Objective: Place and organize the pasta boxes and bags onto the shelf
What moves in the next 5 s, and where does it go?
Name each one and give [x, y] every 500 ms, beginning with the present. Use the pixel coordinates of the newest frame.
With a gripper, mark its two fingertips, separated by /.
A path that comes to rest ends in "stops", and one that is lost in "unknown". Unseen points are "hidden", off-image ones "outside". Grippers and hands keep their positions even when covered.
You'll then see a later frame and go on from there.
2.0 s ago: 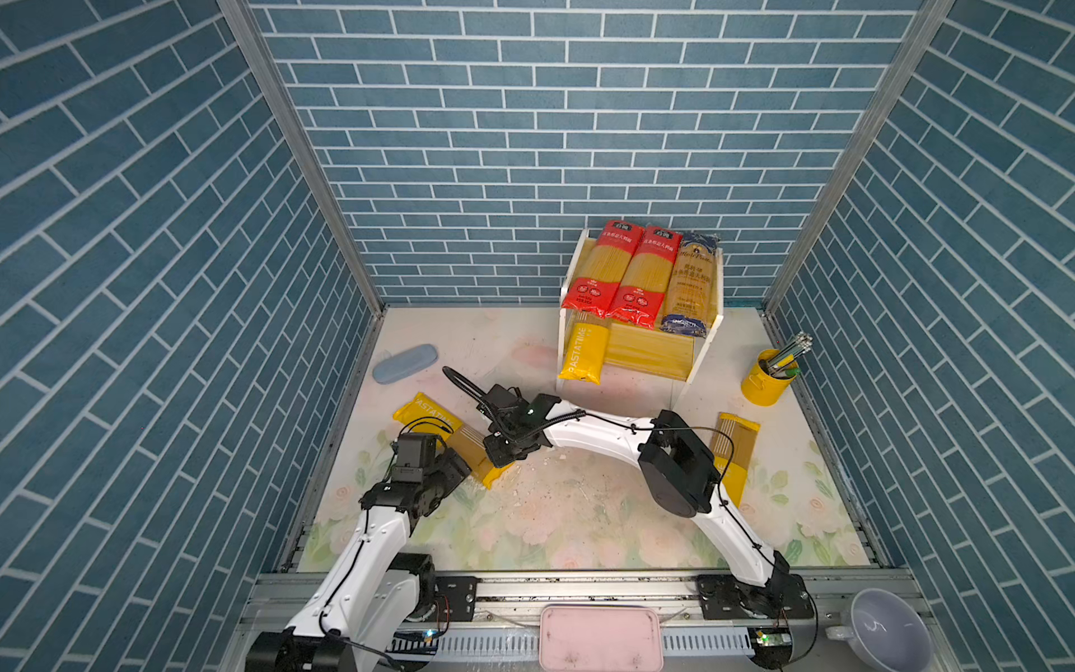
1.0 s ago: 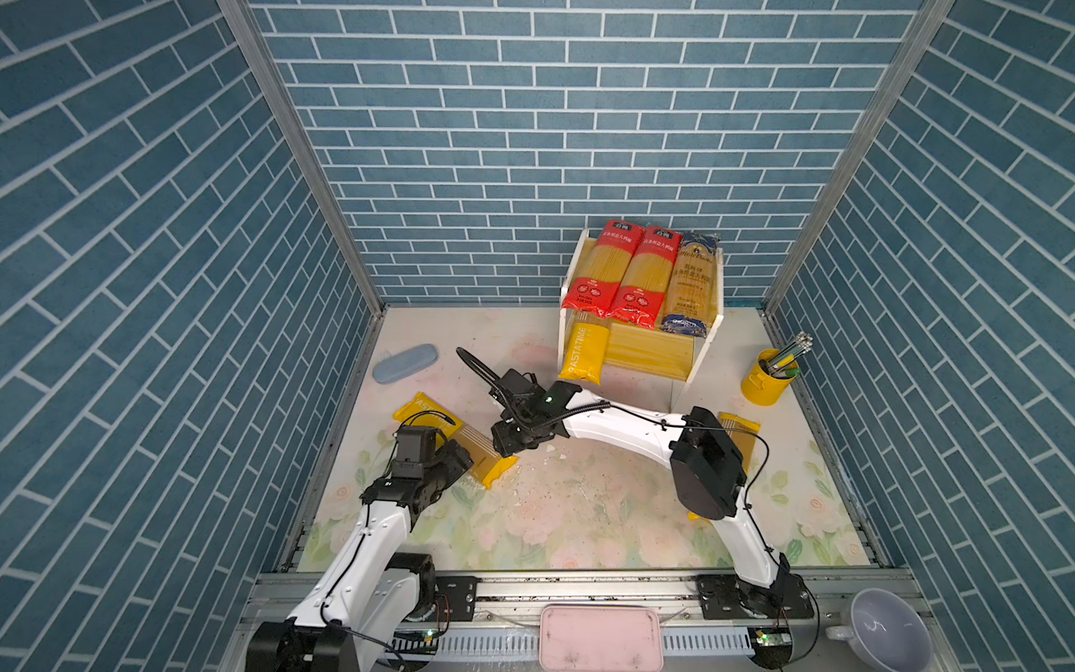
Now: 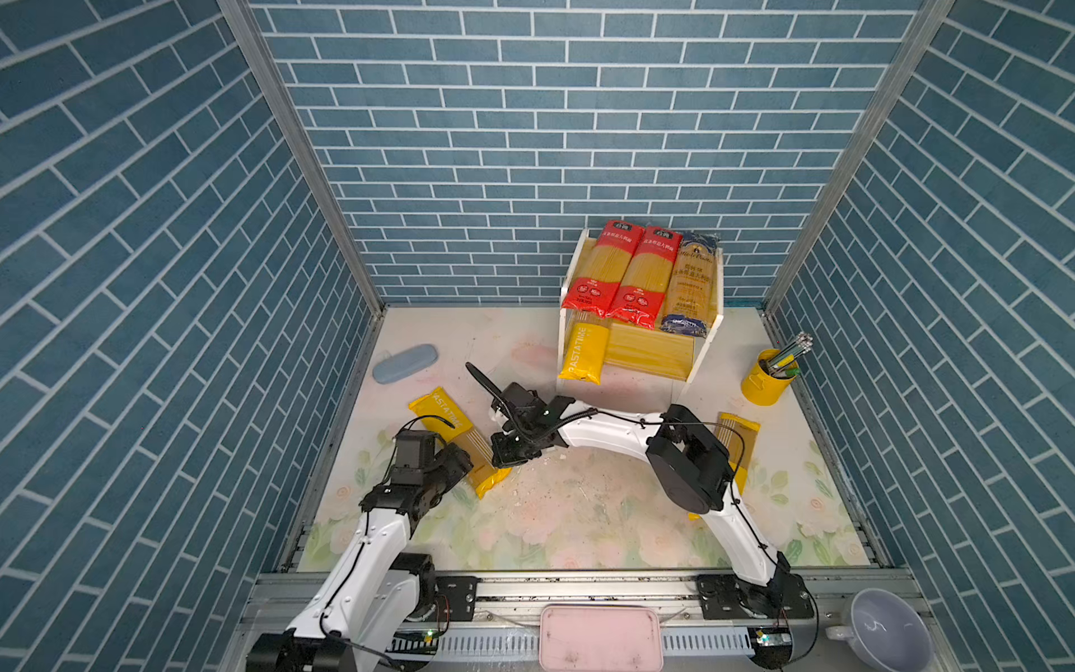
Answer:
yellow spaghetti bag: [460, 442] [516, 472] [523, 474] [527, 475] [523, 475] [521, 475] [524, 476] [532, 479] [539, 482] [544, 484] [555, 460]
robot's left gripper: [443, 479]/[468, 456] [448, 470]/[474, 448] [476, 478]/[502, 461] [493, 484]/[513, 470] [503, 481]/[514, 473] [502, 481]/[513, 474] [508, 481]/[518, 474] [502, 469]/[513, 462] [484, 458]/[498, 451] [482, 461]/[497, 454] [483, 445]/[497, 438]
robot's right gripper: [494, 463]/[496, 463] [556, 497]/[557, 496] [554, 483]/[568, 482] [544, 478]/[559, 479] [534, 482]/[545, 484] [531, 482]/[541, 485] [531, 485]/[537, 487] [536, 482]/[539, 483] [547, 491]/[549, 491] [549, 493]/[551, 493] [539, 475]/[540, 475]

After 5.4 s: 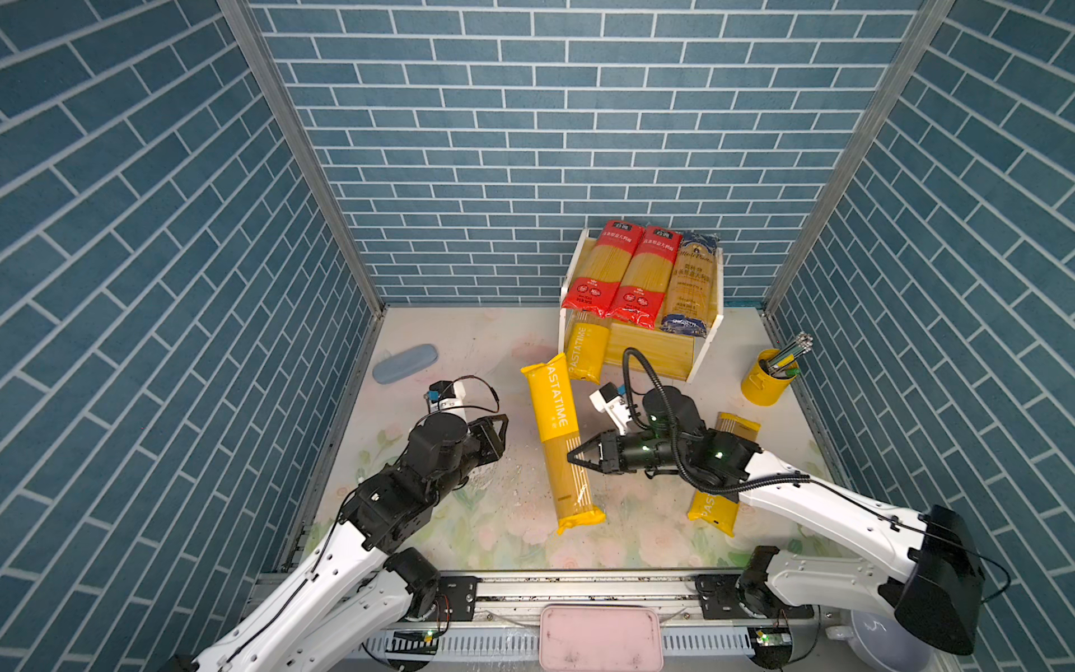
yellow spaghetti bag: [563, 442] [619, 411] [638, 379] [637, 365] [640, 365] [642, 357] [643, 350] [642, 348] [644, 352] stops
robot's left gripper: [493, 424]/[508, 419] [528, 428]/[543, 425] [548, 430]/[564, 428] [559, 438]/[580, 435] [581, 425]/[609, 422] [609, 419]/[631, 413] [628, 402]/[643, 398] stops
robot's right gripper: [569, 457]/[570, 457] [621, 426]/[623, 427] [636, 389]/[638, 390] [637, 375]/[639, 376] [640, 376]/[642, 377] [646, 371]/[648, 372] [638, 369]/[645, 373] [641, 380]/[651, 386] [643, 389]/[655, 398] [644, 394]/[660, 406] [644, 398]/[655, 410]

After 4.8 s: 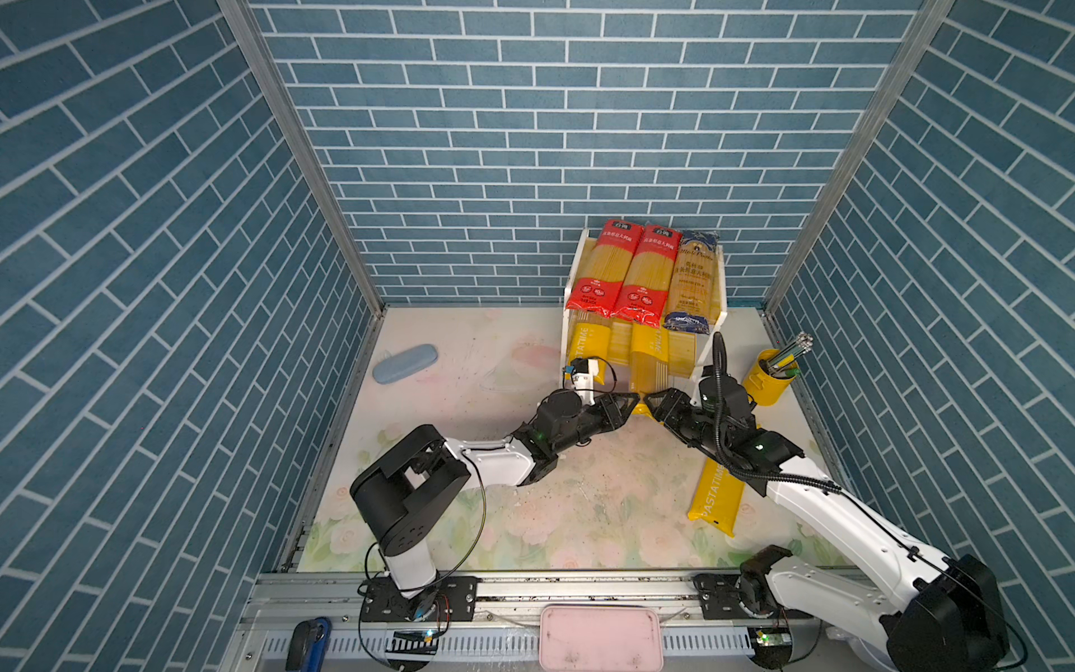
yellow spaghetti bag: [650, 353] [650, 352] [633, 341] stops
robot's left gripper: [632, 399]/[639, 397] [627, 397]/[635, 394] [608, 385]/[617, 382] [595, 398]/[605, 395] [589, 401]/[599, 398] [573, 404]/[585, 403] [530, 423]/[553, 423] [560, 443]/[588, 454] [619, 447]/[648, 468] stops
robot's right gripper: [645, 398]/[660, 411] [645, 400]/[647, 403] [632, 385]/[634, 387] [629, 375]/[632, 377] [628, 364]/[640, 372] [637, 382]/[649, 389] [622, 404]/[635, 409] [653, 438]/[669, 443] [706, 447]/[732, 465] [737, 460]/[757, 488] [725, 460]/[741, 483]

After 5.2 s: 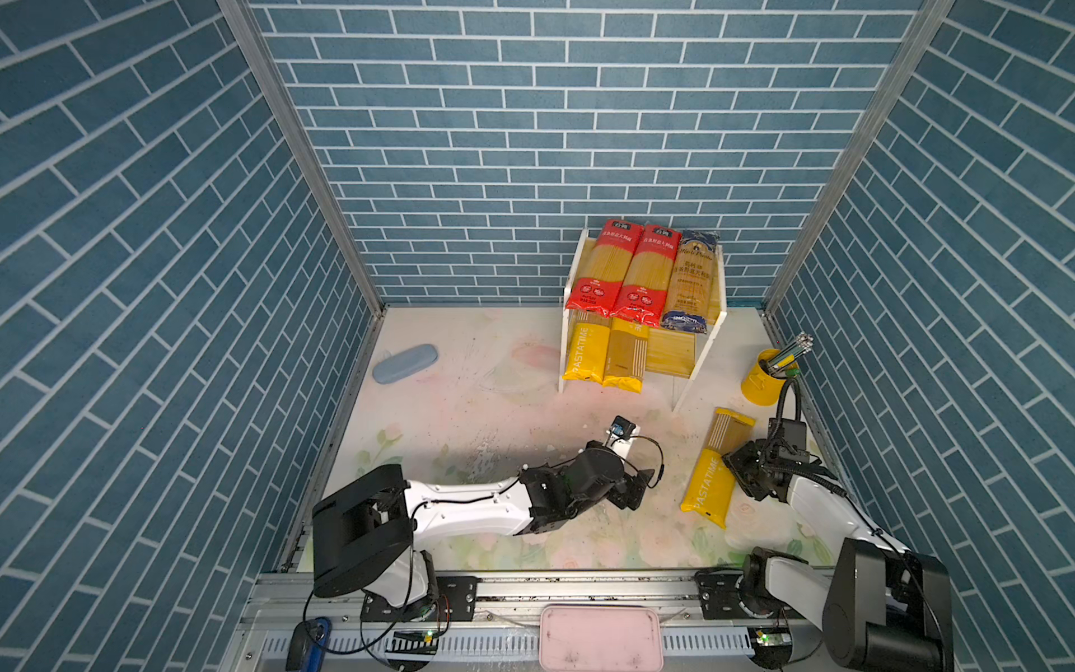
yellow spaghetti bag: [719, 465] [712, 460] [711, 465] [701, 459] [688, 450] [674, 432] [660, 408] [660, 386] [673, 371] [675, 377] [674, 421]
robot's left gripper: [619, 450]/[652, 472] [617, 450]/[651, 471] [611, 443]/[644, 459] [604, 438]/[636, 448] [595, 427]/[625, 433] [592, 421]/[619, 423] [604, 418]/[627, 416] [627, 419]/[646, 415] [644, 417]/[663, 414] [651, 418]/[665, 415] [662, 409]/[669, 408]
robot's right gripper: [723, 459]/[734, 474] [725, 463]/[726, 464] [723, 460]/[724, 460] [713, 451]/[714, 451] [699, 451]/[699, 451] [684, 423]/[684, 424] [669, 400]/[669, 400] [661, 384]/[661, 384] [681, 358]/[681, 358] [687, 375]/[690, 377] [684, 375]/[690, 380]

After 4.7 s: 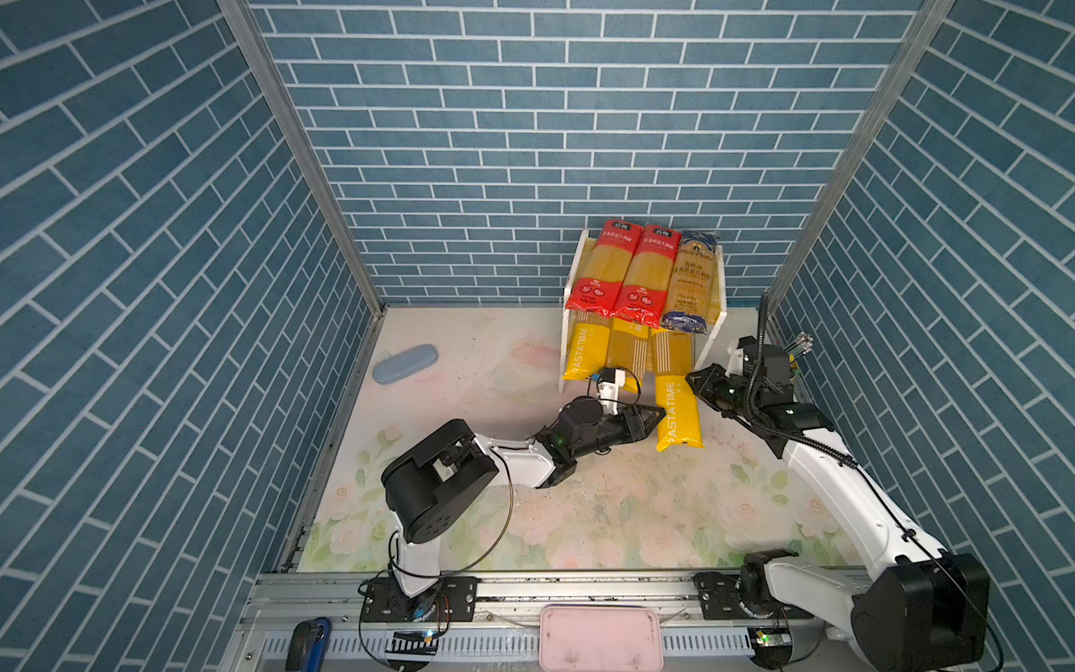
yellow spaghetti bag: [674, 383] [674, 446] [672, 468] [672, 470] [664, 469] [654, 468] [645, 464] [650, 467] [657, 462] [658, 430] [659, 391]
robot's left gripper: [656, 414]/[665, 412] [663, 408]/[669, 407] [647, 423]/[656, 422] [637, 452]/[657, 457] [631, 471]/[652, 476] [628, 473]/[648, 478] [628, 477]/[647, 481] [628, 468]/[647, 472] [619, 459]/[640, 467] [610, 430]/[635, 445] [599, 412]/[626, 420]
robot's right gripper: [687, 377]/[692, 381] [683, 374]/[689, 379] [688, 387]/[696, 392] [682, 461]/[700, 473] [677, 468]/[695, 482] [658, 465]/[672, 478] [655, 463]/[657, 465] [656, 454]/[657, 454] [663, 466]/[664, 466] [669, 425]/[669, 426] [666, 388]/[667, 389]

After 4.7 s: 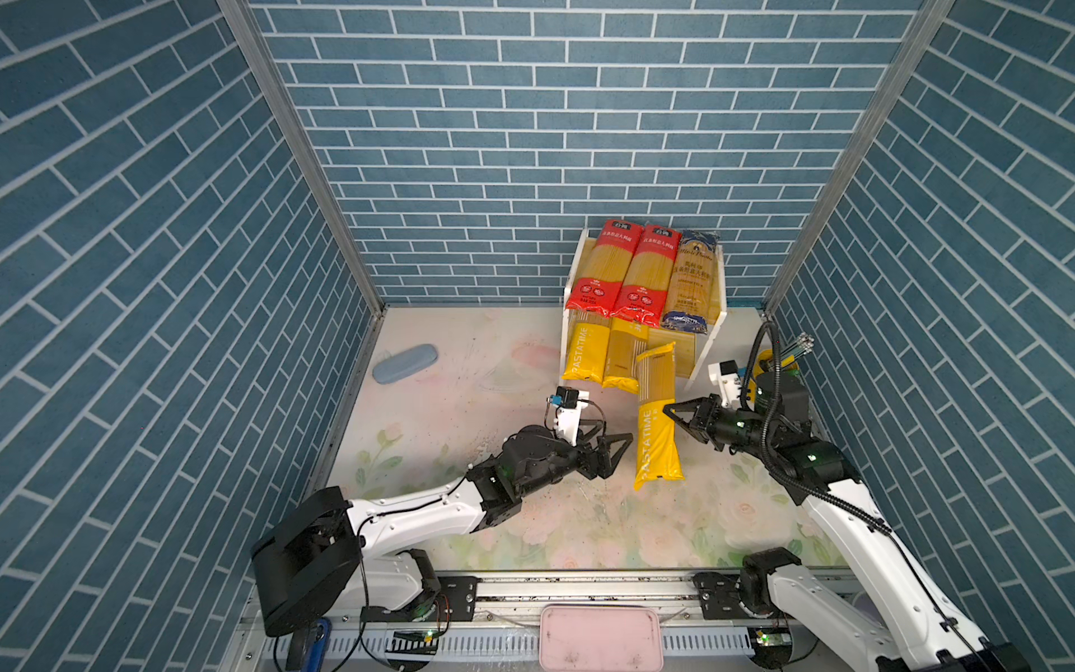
yellow spaghetti bag: [657, 413] [660, 376] [667, 363] [666, 361] [662, 354] [660, 356] [667, 363] [677, 363] [677, 357] [668, 353] [667, 349]
robot's left gripper: [604, 423]/[631, 437] [603, 410]/[630, 416] [624, 408]/[650, 412] [637, 406]/[659, 409] [648, 399]/[663, 402] [646, 400]/[653, 400] [642, 398]/[647, 397] [647, 392]/[648, 391] stops
robot's right gripper: [665, 409]/[666, 409] [664, 376]/[664, 376] [668, 369]/[669, 369] [669, 366]/[669, 366] [668, 355]/[668, 355] [669, 360]/[669, 360] [673, 365]/[677, 371] [667, 384]/[680, 399] [657, 402]/[669, 418] [662, 393]/[668, 404] [667, 392]/[671, 398]

